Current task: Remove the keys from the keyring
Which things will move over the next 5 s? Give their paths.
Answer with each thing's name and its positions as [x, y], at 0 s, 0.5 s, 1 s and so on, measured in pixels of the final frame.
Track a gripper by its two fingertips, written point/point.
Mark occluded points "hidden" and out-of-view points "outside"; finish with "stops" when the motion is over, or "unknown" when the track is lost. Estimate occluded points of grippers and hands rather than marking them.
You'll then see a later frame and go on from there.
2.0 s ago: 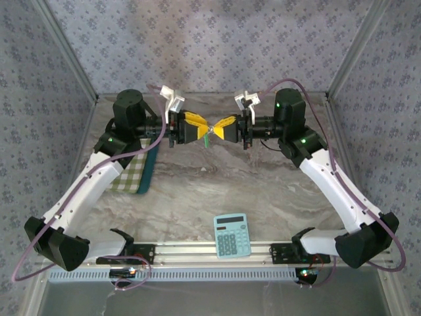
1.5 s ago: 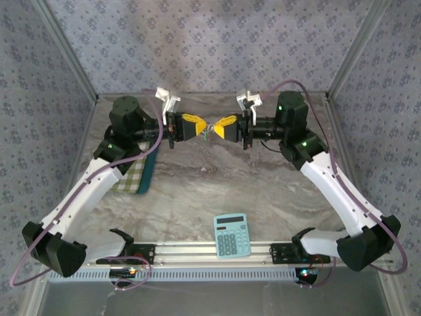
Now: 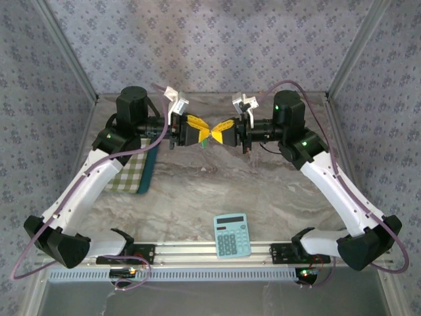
key with green tag: [204, 142] [204, 141] [205, 139] [211, 137] [214, 127] [208, 138] [206, 143] [207, 144] [207, 145] [208, 142] [215, 142]
metal keyring: [209, 134] [209, 133] [210, 132] [212, 129] [215, 123] [211, 130] [210, 137] [210, 138] [210, 138] [211, 134] [214, 134]
robot's left gripper: [208, 129]/[209, 132] [207, 131]/[207, 131] [203, 126]/[203, 126] [197, 117]/[197, 117] [190, 118]/[193, 127] [195, 124]/[197, 132] [203, 126]/[204, 134] [207, 131]/[208, 136] [208, 135]/[208, 135] [207, 129]/[207, 129] [206, 124]/[206, 124]
robot's right gripper: [213, 134]/[213, 133] [213, 134]/[213, 134] [214, 132]/[214, 132] [219, 135]/[220, 134] [220, 122]/[220, 122] [218, 130]/[218, 130] [216, 136]/[216, 136] [215, 137]/[215, 137] [215, 137]/[215, 137] [218, 133]/[218, 133] [223, 137]/[223, 136]

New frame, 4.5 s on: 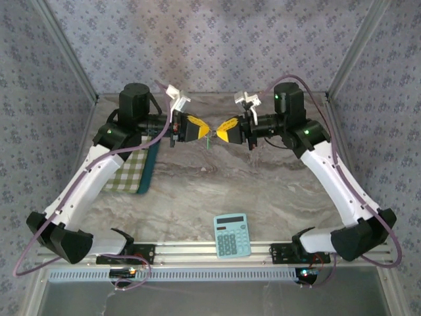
key with green tag: [208, 142] [215, 142] [213, 141] [212, 146] [214, 145] [214, 143] [214, 141] [214, 140] [213, 140] [212, 141] [213, 149]
robot's left gripper: [207, 129]/[207, 129] [206, 124]/[206, 124] [211, 124]/[212, 132] [214, 133]/[214, 138] [215, 135]/[215, 135] [215, 133]/[215, 133] [215, 129]/[215, 129] [214, 126]/[214, 126] [211, 123]/[211, 123] [203, 112]/[203, 112] [202, 114]/[206, 118]
robot's right gripper: [218, 133]/[218, 133] [223, 137]/[223, 136] [221, 136]/[221, 136] [221, 140]/[221, 139] [224, 141]/[224, 141] [224, 142]/[224, 142] [224, 140]/[224, 140] [222, 138]/[223, 138] [222, 135]/[223, 134] [217, 137]/[217, 137] [224, 141]/[224, 140]

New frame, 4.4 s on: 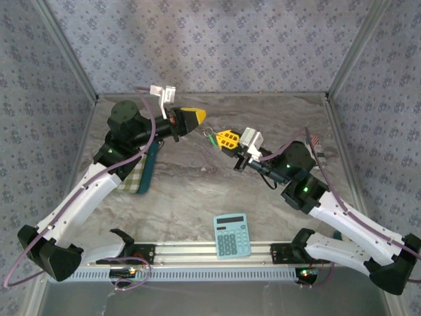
key with green tag: [212, 140] [212, 147] [213, 155] [213, 157] [213, 157] [211, 155] [212, 151] [212, 144] [212, 139] [213, 139] [212, 151]
metal keyring: [209, 132] [209, 139] [210, 145] [211, 147] [212, 147] [213, 147] [214, 145] [213, 137] [213, 131] [215, 129] [212, 141]
robot's left gripper: [205, 113]/[205, 113] [199, 110]/[202, 114] [212, 129]/[215, 133] [211, 136]/[214, 139] [212, 137]/[214, 141] [214, 141]/[216, 144] [217, 141]/[217, 141] [214, 132]/[214, 132] [210, 127]/[210, 127] [199, 122]/[203, 123] [203, 123]/[208, 127]
robot's right gripper: [217, 136]/[217, 136] [223, 140]/[223, 139] [221, 147]/[221, 147] [222, 147]/[222, 147] [221, 148]/[221, 148] [222, 148]/[222, 148] [222, 146]/[222, 146] [217, 143]/[217, 142] [219, 135]/[219, 135] [225, 128]/[225, 128] [220, 144]/[220, 144]

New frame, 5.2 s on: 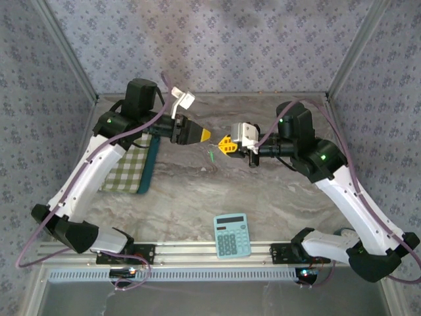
key with green tag: [212, 156] [211, 158] [210, 159] [211, 157] [209, 151] [206, 141] [203, 133] [199, 129] [195, 128] [194, 127] [193, 125]
metal keyring: [211, 147] [211, 149] [211, 149] [212, 148] [210, 145] [207, 134] [204, 125] [201, 121] [198, 119] stops
robot's left gripper: [205, 133]/[209, 135] [209, 140]/[211, 143] [211, 144]/[212, 146] [212, 146]/[213, 146] [212, 141]/[212, 141] [208, 127]/[208, 127] [203, 119]/[203, 119] [199, 116]/[199, 116] [198, 116]/[198, 116] [198, 117]/[198, 117] [195, 114]/[195, 114]
robot's right gripper: [220, 147]/[220, 147] [219, 149]/[219, 148] [219, 149]/[219, 148] [219, 147]/[219, 147] [218, 146]/[218, 145] [211, 140]/[211, 139] [207, 131]/[207, 131] [204, 128]/[204, 128] [204, 123]/[205, 123] [207, 121]/[208, 121] [201, 118]/[201, 118]

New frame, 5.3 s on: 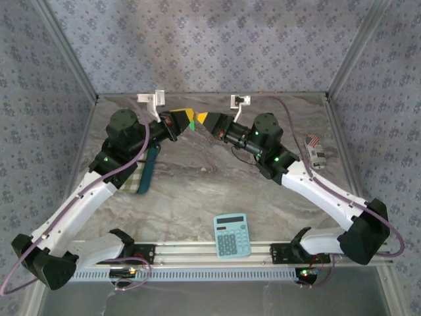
key with green tag: [192, 124] [192, 126] [191, 127] [191, 129] [189, 134] [187, 142] [186, 166] [187, 173] stops
metal keyring: [195, 117] [195, 117] [195, 119] [195, 121] [206, 123] [230, 136] [237, 158] hidden hidden hidden hidden
robot's left gripper: [193, 112]/[193, 112] [192, 115]/[192, 115] [190, 115]/[190, 115] [189, 117]/[189, 117] [189, 124]/[189, 124] [185, 131]/[185, 131] [183, 163]/[184, 163] [170, 156]/[183, 155] [157, 159]/[178, 157] [114, 150]/[140, 146] [118, 159]/[140, 157]
robot's right gripper: [199, 117]/[199, 117] [199, 118]/[199, 118] [198, 118]/[198, 118] [194, 120]/[194, 120] [206, 125]/[206, 125] [236, 135]/[236, 135] [241, 162]/[241, 162] [243, 162]/[244, 162] [245, 156]/[258, 160] [280, 146]/[305, 150] [280, 156]/[303, 156]

